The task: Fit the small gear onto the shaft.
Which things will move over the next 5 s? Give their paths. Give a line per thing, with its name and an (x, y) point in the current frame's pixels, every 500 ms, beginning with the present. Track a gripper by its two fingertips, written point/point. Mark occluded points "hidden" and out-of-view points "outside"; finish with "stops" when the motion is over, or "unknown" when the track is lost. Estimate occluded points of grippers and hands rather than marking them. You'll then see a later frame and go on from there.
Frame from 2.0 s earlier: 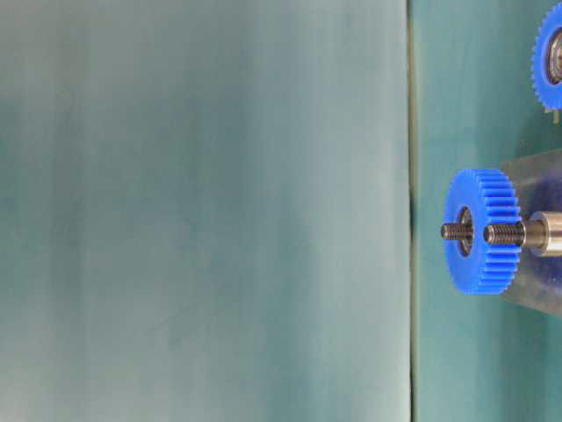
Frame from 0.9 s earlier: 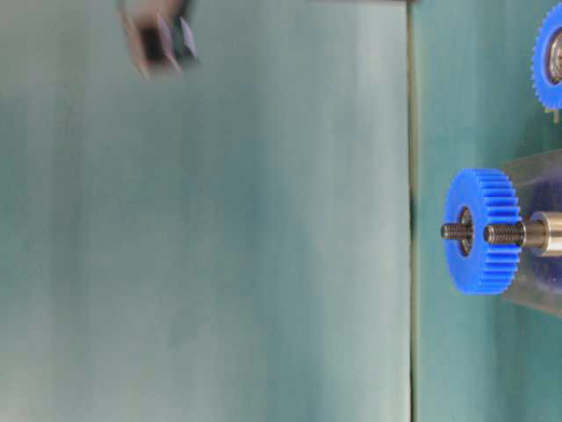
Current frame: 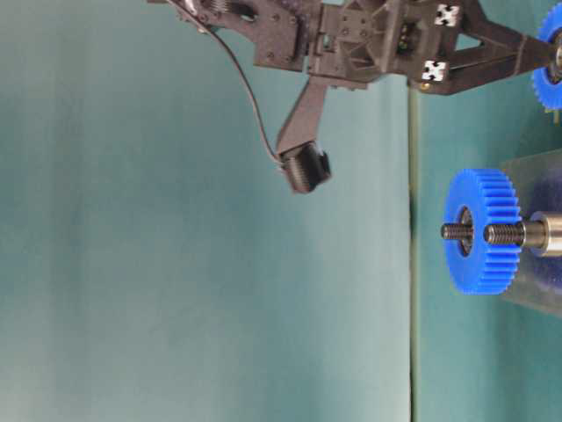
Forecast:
small blue gear: (558, 55) (558, 55) (558, 55) (558, 55) (528, 127) (491, 213) (497, 231) (511, 233) stops
black robot gripper: (556, 56)/(554, 52) (558, 66)/(556, 61) (559, 63)/(558, 56) (560, 60)/(560, 51) (523, 129)/(523, 119) (478, 211)/(476, 202) (477, 228)/(475, 221) (486, 231)/(484, 225) (477, 245)/(463, 226) (474, 245)/(472, 239) (495, 184)/(493, 179)

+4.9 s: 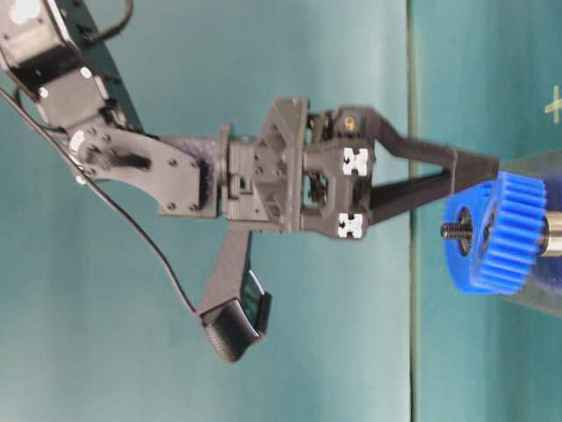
black robot gripper: (498, 170)/(496, 164) (482, 238)/(480, 233) (509, 190)/(507, 185) (487, 199)/(486, 194) (500, 176)/(498, 170) (388, 91)/(386, 86) (388, 29)/(390, 23) (364, 2)/(365, 0) outside outside outside

